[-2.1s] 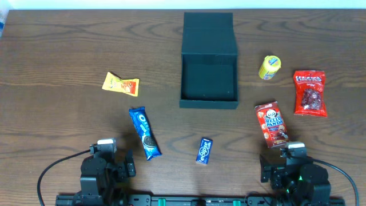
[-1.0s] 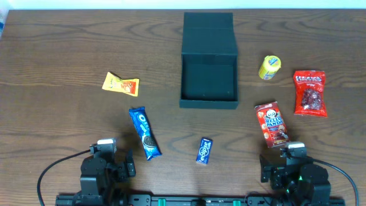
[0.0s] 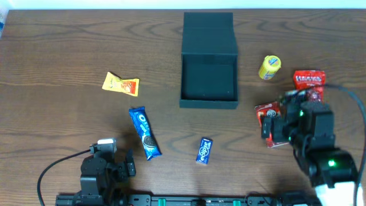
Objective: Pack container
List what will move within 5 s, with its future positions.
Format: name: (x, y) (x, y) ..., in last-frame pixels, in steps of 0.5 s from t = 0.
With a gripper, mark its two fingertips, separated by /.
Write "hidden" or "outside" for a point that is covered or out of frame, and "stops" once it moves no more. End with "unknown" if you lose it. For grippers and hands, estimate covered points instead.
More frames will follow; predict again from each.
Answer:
red Hello Panda packet: (273, 125) (273, 125) (273, 125) (273, 125) (273, 125) (273, 125) (274, 125) (274, 123) (276, 121) (276, 112) (246, 92)
right gripper: (262, 117)/(299, 117) (280, 117)/(316, 119) (267, 119)/(299, 115) (259, 121)/(288, 113) (260, 123)/(288, 115) (260, 124)/(287, 117) (263, 124)/(284, 118) (265, 122)/(282, 118) (267, 121)/(283, 117) (266, 113)/(284, 112) (235, 89)/(255, 91)

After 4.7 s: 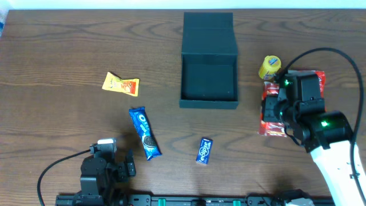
red Hello Panda packet: (274, 109) (226, 81) (214, 79) (202, 77) (194, 78) (192, 80) (188, 81) stops
right gripper: (264, 109)/(283, 109) (216, 77)/(236, 79) (205, 74)/(223, 76) (193, 72)/(210, 73) (186, 73)/(202, 73) (185, 75)/(201, 75) (180, 75)/(208, 75) (204, 75)/(237, 73) (257, 81)/(291, 82) (297, 86)/(327, 91) (301, 89)/(329, 91)

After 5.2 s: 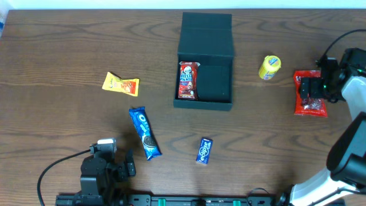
red Hacks candy bag: (310, 93) (310, 93) (309, 93) (309, 93) (309, 93) (308, 93) (308, 92) (309, 89) (309, 83) (255, 81) (216, 73)
right gripper: (300, 89)/(327, 90) (296, 92)/(324, 91) (295, 92)/(321, 91) (295, 93)/(319, 91) (297, 92)/(317, 90) (298, 92)/(315, 90) (299, 91)/(314, 90) (300, 87)/(314, 88) (301, 82)/(316, 84) (248, 80)/(263, 81) (209, 70)/(223, 71)

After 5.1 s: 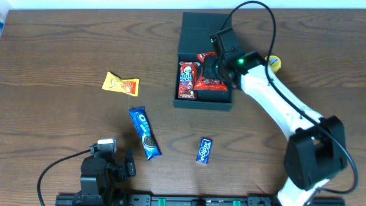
red Hacks candy bag: (211, 72) (213, 78) (216, 81) (218, 83) stops
left gripper: (95, 151)/(129, 151) (95, 151)/(129, 151) (95, 151)/(129, 151) (95, 151)/(129, 151) (95, 151)/(129, 151) (95, 151)/(129, 151) (95, 151)/(129, 151) (95, 151)/(129, 151) (95, 151)/(129, 151) (99, 148)/(133, 148) (102, 143)/(137, 143)
right gripper: (204, 69)/(218, 69) (205, 75)/(218, 76) (207, 78)/(221, 78) (206, 79)/(226, 79) (204, 79)/(230, 79) (220, 74)/(252, 73) (252, 99)/(289, 101) (266, 128)/(304, 130) (266, 135)/(304, 137) (266, 139)/(304, 140) (266, 140)/(304, 141)

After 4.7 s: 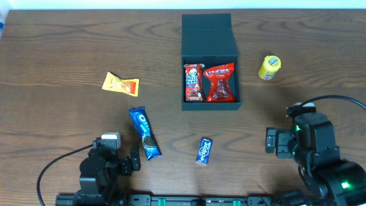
left gripper: (102, 145)/(137, 145) (102, 142)/(138, 141) (98, 130)/(136, 128) (110, 133)/(148, 128) (118, 128)/(150, 117) (126, 127)/(157, 115) (130, 134)/(159, 123) (133, 135)/(157, 126) (137, 134)/(153, 128) stops

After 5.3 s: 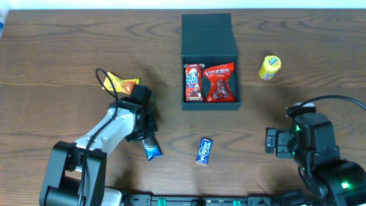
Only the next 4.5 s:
blue Oreo packet: (146, 133) (157, 120) (181, 96) (203, 79) (206, 79) stops
left gripper: (139, 133)/(152, 129) (150, 120)/(164, 117) (174, 95)/(188, 95) (196, 76)/(210, 77) (200, 77)/(212, 78) (200, 78)/(213, 79) (199, 80)/(216, 81) (198, 77)/(223, 79) (194, 74)/(224, 77) (183, 77)/(215, 84)

